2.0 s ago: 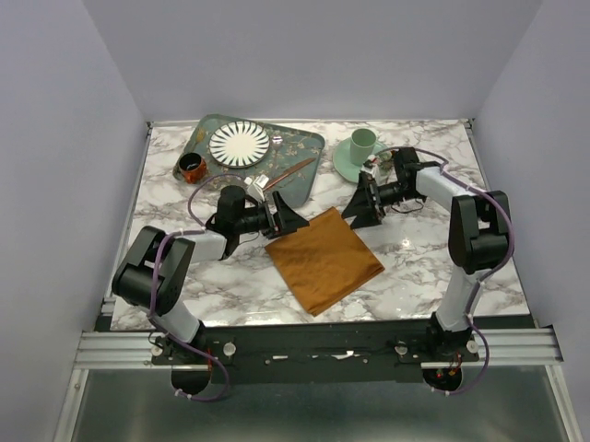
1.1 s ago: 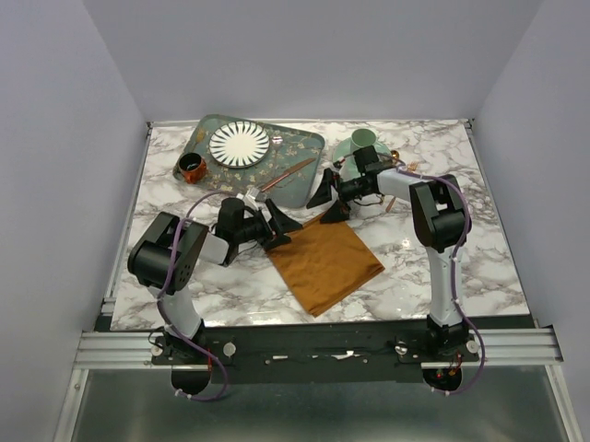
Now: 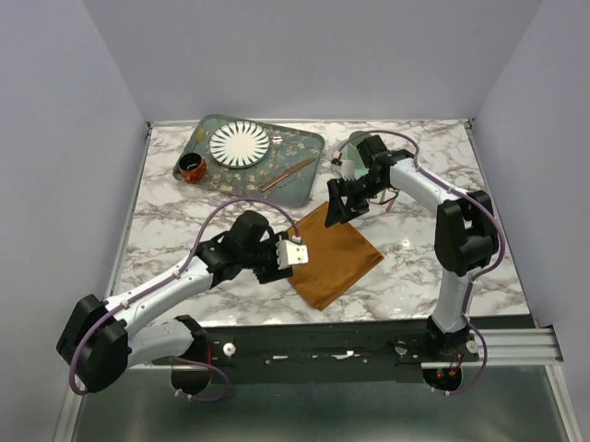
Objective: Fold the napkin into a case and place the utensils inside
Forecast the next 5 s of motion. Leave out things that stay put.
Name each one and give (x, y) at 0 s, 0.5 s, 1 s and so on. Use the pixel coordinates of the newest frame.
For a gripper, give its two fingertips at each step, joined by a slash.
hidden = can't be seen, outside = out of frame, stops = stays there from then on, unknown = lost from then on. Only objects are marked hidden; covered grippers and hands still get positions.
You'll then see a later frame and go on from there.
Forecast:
robot's left gripper: (283, 253)/(286, 273) (305, 303)/(302, 311) (314, 308)/(310, 316) (315, 305)/(312, 311) (315, 307)/(315, 307) (317, 302)/(314, 311) (317, 303)/(317, 303) (327, 254)/(327, 254) (332, 216)/(332, 216) (328, 213)/(328, 213) (325, 209)/(325, 209)
robot's right gripper: (326, 225)/(340, 223) (336, 229)/(349, 227) (338, 229)/(351, 227) (338, 230)/(351, 229) (338, 231)/(350, 230) (338, 231)/(351, 231) (339, 231)/(352, 230) (346, 223)/(358, 224) (353, 215)/(364, 218) stops

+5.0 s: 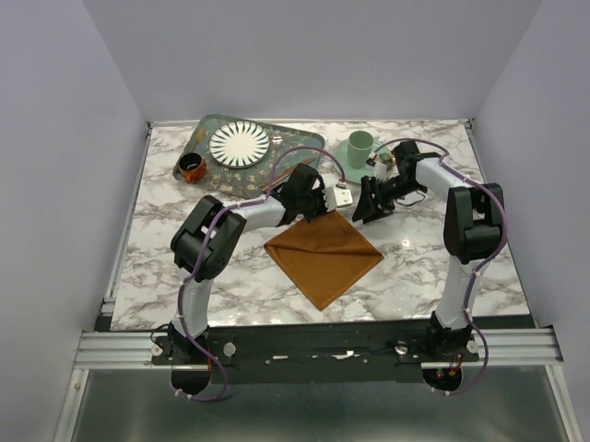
robot's left gripper: (325, 209)/(325, 209) (326, 203)/(326, 203) (311, 183)/(318, 194) (299, 228)/(314, 230) (305, 236)/(317, 230) (299, 247)/(311, 239) (294, 246)/(303, 238) (292, 246)/(301, 239) (315, 239)/(325, 238) (303, 245)/(314, 240) (294, 245)/(302, 242)
robot's right gripper: (354, 219)/(363, 222) (354, 220)/(363, 222) (355, 221)/(364, 223) (339, 229)/(347, 235) (323, 235)/(331, 245) (324, 241)/(332, 253) (334, 240)/(338, 252) (344, 245)/(349, 257) (345, 242)/(353, 251) (347, 250)/(357, 262) (348, 250)/(357, 262)

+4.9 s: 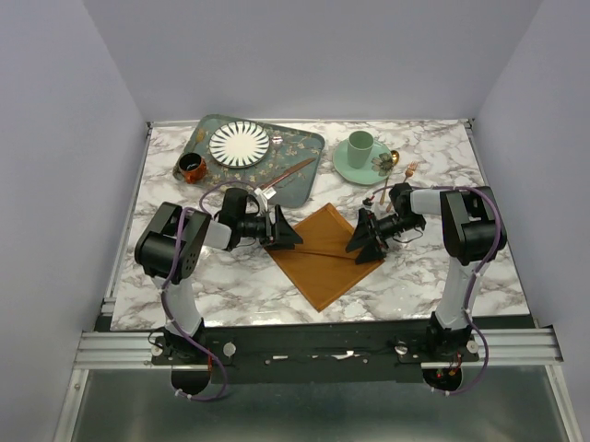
brown cloth napkin: (324, 255) (326, 256) (327, 258) (327, 260) (327, 262) (329, 265) (333, 271) stops
robot's left gripper: (293, 244)/(303, 240) (295, 229)/(298, 231) (278, 242)/(282, 245) (279, 256)/(282, 259) (277, 251)/(282, 261) (287, 239)/(291, 244) (289, 264)/(292, 270) (286, 233)/(295, 240) (299, 226)/(307, 230) (305, 231)/(307, 232) (306, 231)/(306, 231)
robot's right gripper: (347, 250)/(357, 262) (353, 243)/(362, 247) (365, 244)/(378, 244) (366, 242)/(378, 241) (361, 232)/(373, 231) (341, 228)/(353, 227) (328, 232)/(339, 230) (320, 228)/(329, 226) (316, 230)/(325, 228) (316, 231)/(324, 229) (340, 227)/(353, 221)

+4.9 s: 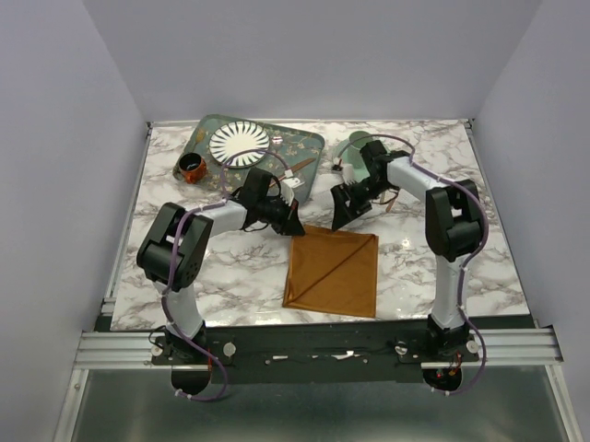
brown cloth napkin: (333, 272) (333, 272) (333, 272) (333, 272) (333, 272) (333, 272) (333, 272) (333, 272) (333, 272) (335, 273) (337, 260)
robot's left gripper: (305, 232)/(305, 232) (297, 223)/(304, 230) (290, 230)/(296, 234) (297, 230)/(299, 232) (298, 229)/(298, 229) (292, 224)/(300, 229) (296, 227)/(301, 231) (301, 232)/(301, 232) stops
robot's right gripper: (333, 229)/(346, 222) (349, 229)/(356, 225) (359, 236)/(363, 233) (362, 236)/(365, 234) (360, 237)/(368, 232) (353, 227)/(362, 220) (367, 233)/(378, 226) (371, 234)/(384, 231) (368, 234)/(382, 236) (370, 236)/(380, 238) (374, 239)/(376, 239)

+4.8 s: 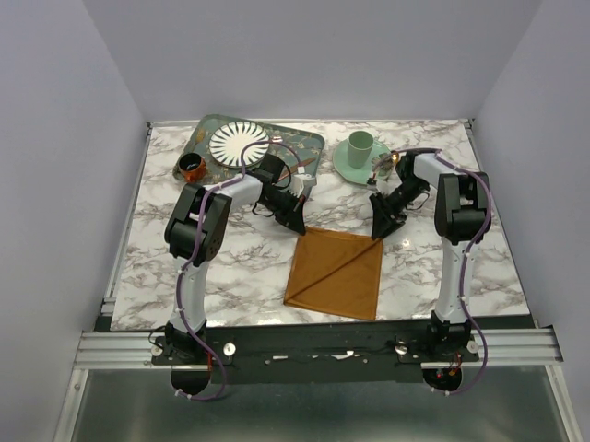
brown cloth napkin: (336, 274) (338, 239) (341, 204) (343, 178) (336, 225) (330, 248) (330, 255) stops
robot's left gripper: (305, 233)/(305, 233) (304, 231)/(304, 231) (303, 212)/(303, 212) (308, 163)/(308, 163) (303, 257)/(303, 257) (298, 283)/(298, 283) (294, 277)/(288, 289) (295, 229)/(297, 233) (287, 245)/(290, 248) (287, 236)/(291, 245) (303, 289)/(302, 299)
robot's right gripper: (372, 238)/(378, 239) (375, 237)/(375, 237) (379, 214)/(379, 214) (390, 161)/(390, 161) (380, 243)/(380, 243) (372, 268)/(372, 268) (376, 276)/(373, 254) (369, 274)/(369, 264) (371, 280)/(372, 272) (369, 255)/(374, 243) (377, 266)/(385, 261)

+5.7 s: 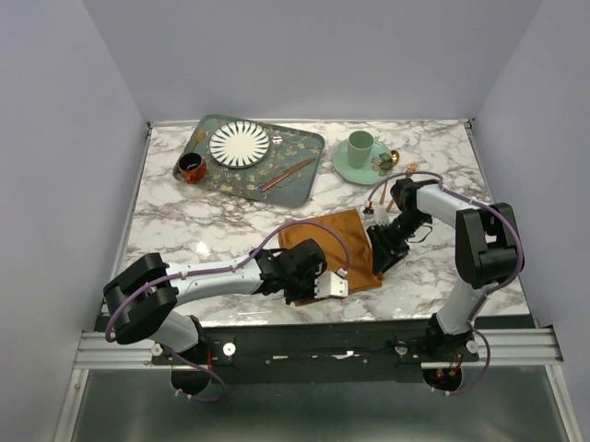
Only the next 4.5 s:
brown cloth napkin: (330, 256) (330, 256) (327, 258) (329, 250) (331, 242) stops
robot's left gripper: (307, 294)/(306, 299) (305, 297)/(305, 297) (299, 302)/(299, 302) (307, 289)/(307, 289) (311, 283)/(311, 283) (311, 283)/(311, 283) (311, 283)/(311, 283) (311, 283)/(311, 283) (310, 283)/(310, 283) (306, 285)/(306, 285)
robot's right gripper: (374, 272)/(382, 271) (374, 268)/(378, 267) (373, 272)/(384, 265) (366, 255)/(377, 250) (376, 256)/(382, 256) (382, 264)/(382, 264) stops

